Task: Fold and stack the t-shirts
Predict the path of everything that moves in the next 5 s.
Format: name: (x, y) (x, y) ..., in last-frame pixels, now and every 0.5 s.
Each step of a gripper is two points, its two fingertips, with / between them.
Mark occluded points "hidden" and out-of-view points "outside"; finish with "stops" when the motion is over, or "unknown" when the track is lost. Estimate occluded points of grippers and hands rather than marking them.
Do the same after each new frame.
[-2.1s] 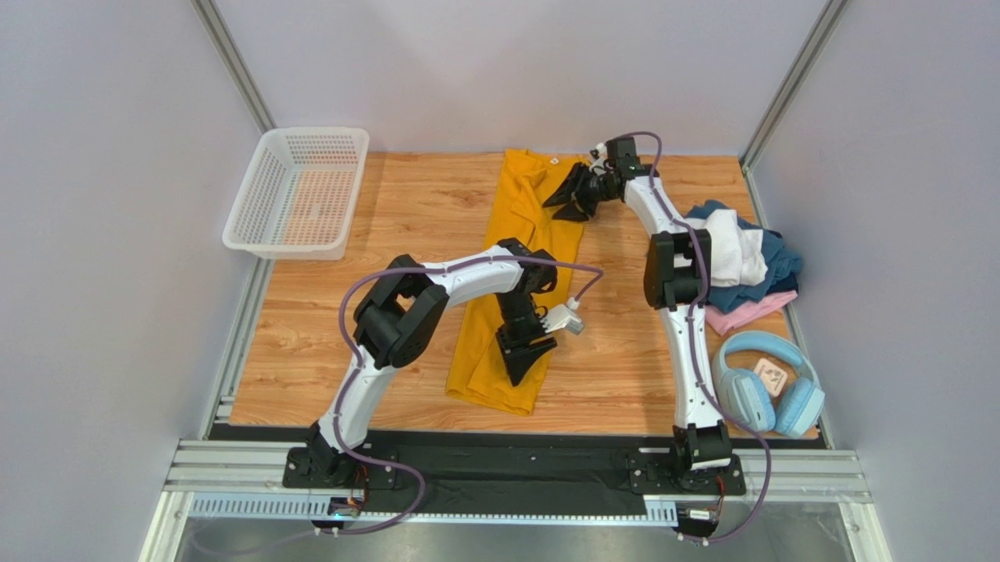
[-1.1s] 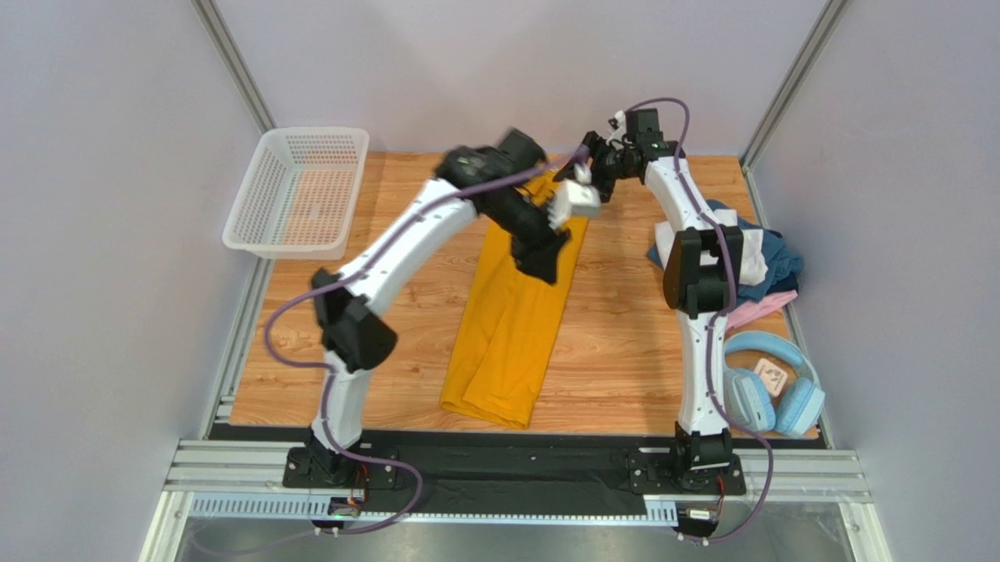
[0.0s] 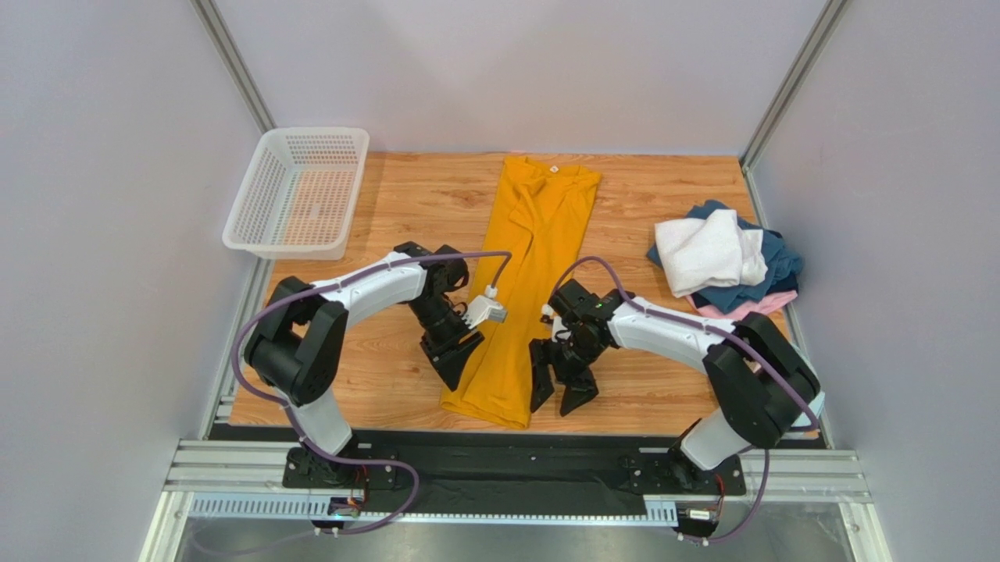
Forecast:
robot's left gripper: (450, 379)/(456, 389) (450, 384)/(457, 393) (448, 371)/(457, 383) (453, 372)/(461, 386) (451, 374)/(459, 388) (436, 372)/(443, 389) (430, 379)/(437, 397) (425, 377)/(433, 395) (440, 392)/(443, 411) (440, 382)/(445, 398) (443, 386)/(448, 401)
robot's right gripper: (531, 411)/(559, 414) (520, 416)/(543, 417) (514, 416)/(539, 410) (511, 422)/(533, 415) (503, 422)/(518, 417) (503, 423)/(518, 418) (510, 440)/(525, 434) (512, 441)/(527, 435) (519, 419)/(536, 416) (507, 399)/(526, 401) (512, 419)/(530, 422)

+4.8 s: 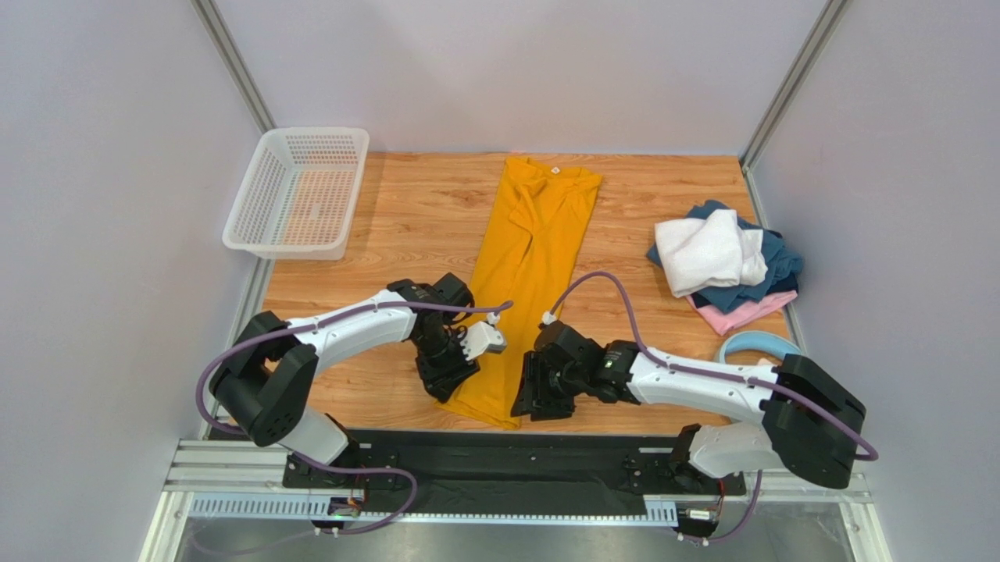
yellow t-shirt: (517, 290) (517, 290) (517, 290) (517, 290) (521, 294) (521, 302) (521, 300) (524, 285) (526, 273) stops
robot's left gripper: (442, 387)/(446, 402) (446, 388)/(450, 403) (445, 388)/(450, 403) (449, 396)/(449, 396) (452, 385)/(452, 385) (456, 412)/(456, 412) (466, 377)/(466, 377) (484, 297)/(484, 297) (492, 265)/(492, 265) (477, 243)/(489, 255) (457, 241)/(479, 264)
robot's right gripper: (512, 415)/(530, 418) (504, 422)/(522, 425) (501, 423)/(517, 426) (517, 420)/(517, 420) (532, 419)/(532, 419) (533, 421)/(533, 421) (533, 397)/(533, 397) (541, 328)/(541, 328) (551, 282)/(551, 282) (541, 278)/(558, 287) (560, 233)/(587, 243)

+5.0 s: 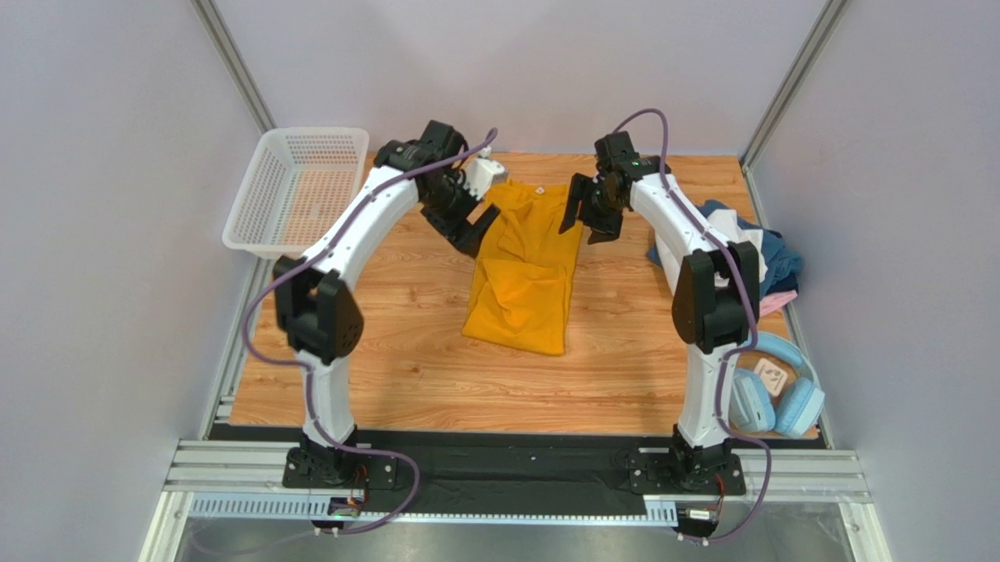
yellow t-shirt: (527, 269) (527, 269) (530, 265) (543, 262) (536, 271) (536, 272) (536, 272) (534, 272) (527, 276) (518, 300) (520, 306)
robot's left gripper: (455, 232)/(479, 255) (491, 293)/(505, 312) (488, 305)/(502, 322) (486, 321)/(499, 336) (469, 333)/(482, 349) (468, 333)/(482, 349) (462, 333)/(480, 351) (463, 333)/(475, 344) (466, 343)/(466, 343) (449, 343)/(449, 343) (454, 329)/(454, 329)
robot's right gripper: (561, 232)/(587, 241) (512, 263)/(530, 275) (510, 258)/(525, 270) (523, 251)/(538, 265) (572, 246)/(596, 261) (565, 365)/(590, 377) (556, 349)/(576, 360) (550, 348)/(561, 355) (557, 354)/(557, 354) (566, 365)/(566, 365) (568, 352)/(568, 352)

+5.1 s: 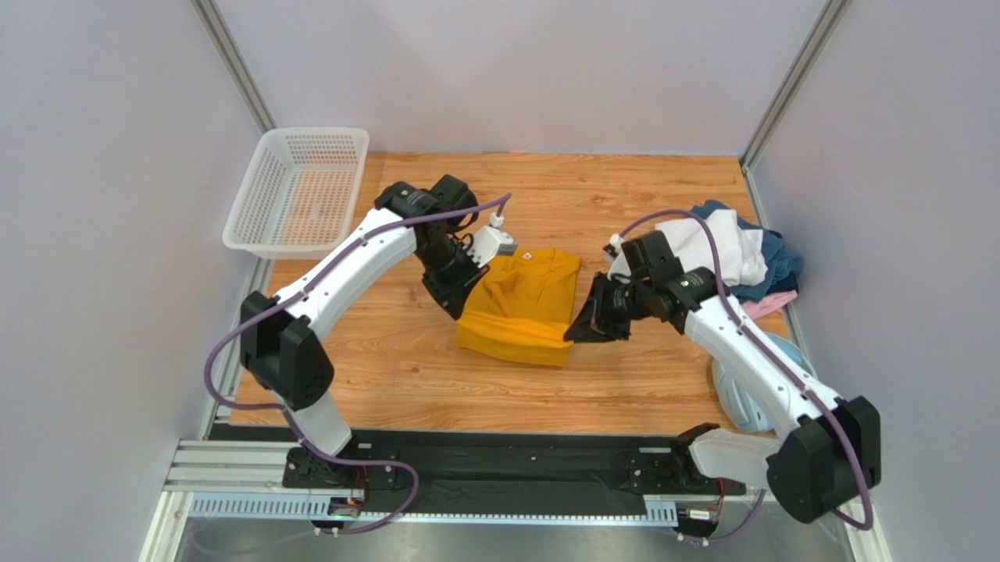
yellow t-shirt: (520, 306) (522, 297) (519, 291) (513, 284) (512, 284) (511, 285) (512, 286) (512, 287) stops
robot's left gripper: (459, 318)/(459, 318) (476, 261)/(476, 261) (474, 261)/(474, 261) (455, 243)/(468, 256) (397, 167)/(436, 190) (394, 229)/(429, 246) (390, 220)/(426, 238) (385, 216)/(422, 235) (387, 220)/(423, 239) (385, 220)/(421, 240) (384, 228)/(421, 247)
robot's right gripper: (567, 339)/(567, 339) (574, 291)/(574, 291) (566, 258)/(566, 258) (554, 241)/(576, 256) (541, 213)/(564, 228) (494, 303)/(516, 320) (474, 251)/(497, 267) (466, 284)/(488, 302) (450, 236)/(473, 251) (464, 253)/(486, 272) (506, 254)/(536, 266)

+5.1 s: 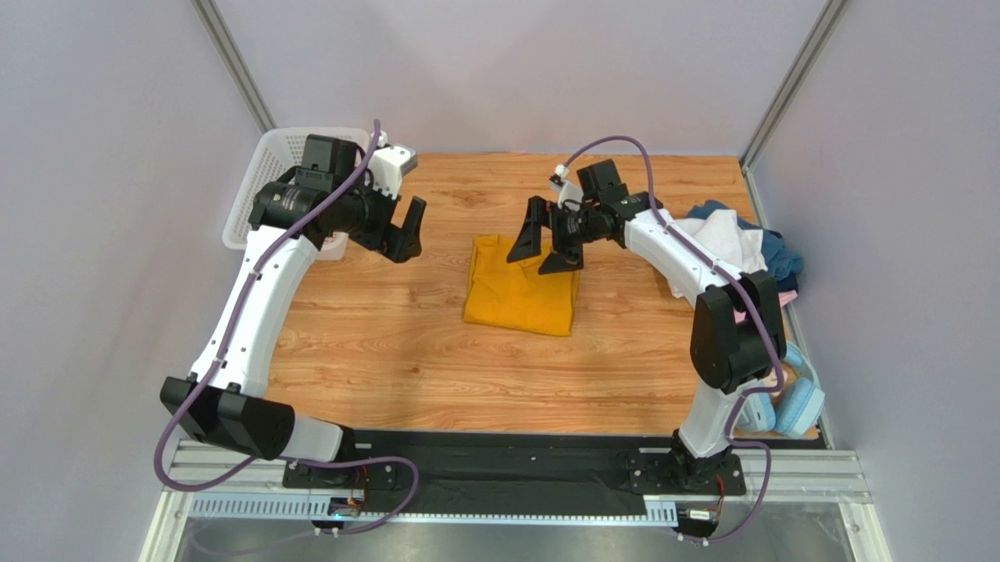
yellow t-shirt: (520, 287) (520, 287) (520, 287) (520, 287) (503, 294) (496, 293) (529, 267) (620, 220) (699, 208) (719, 243) (725, 268)
robot's right gripper: (509, 260)/(539, 271) (522, 266)/(554, 273) (567, 256)/(597, 272) (557, 248)/(580, 265) (528, 268)/(550, 282) (521, 295)/(521, 295) (553, 244)/(553, 244) (639, 181)/(639, 181) (723, 173)/(723, 173) (760, 237)/(760, 237) (746, 284)/(759, 321)

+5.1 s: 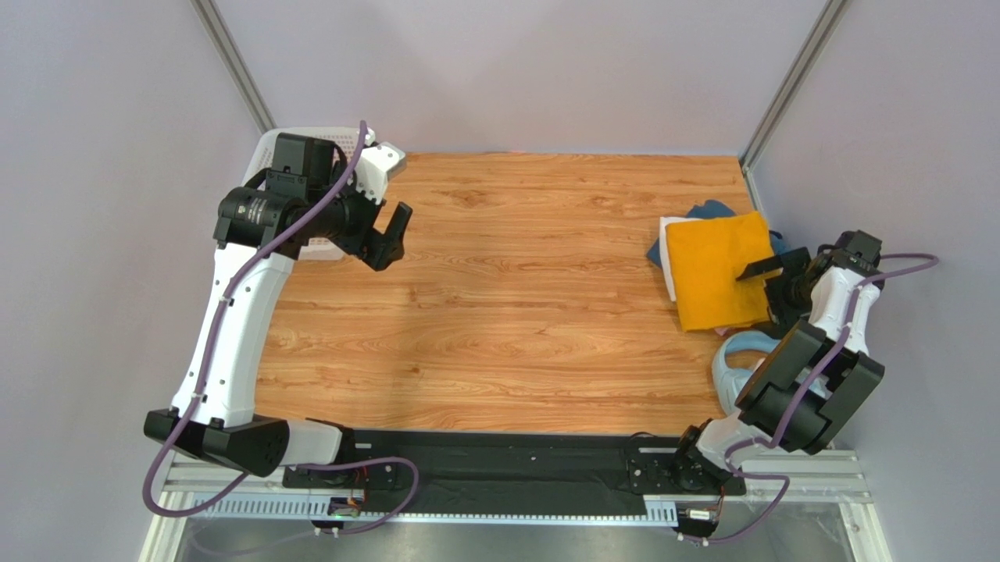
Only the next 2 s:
robot's left gripper: (365, 225)/(402, 252) (368, 223)/(404, 250) (376, 228)/(411, 253) (383, 243)/(417, 265) (382, 246)/(417, 267)
robot's right gripper: (740, 279)/(755, 323) (735, 197)/(751, 239) (699, 215)/(707, 255) (677, 186)/(690, 223) (631, 201)/(664, 218)

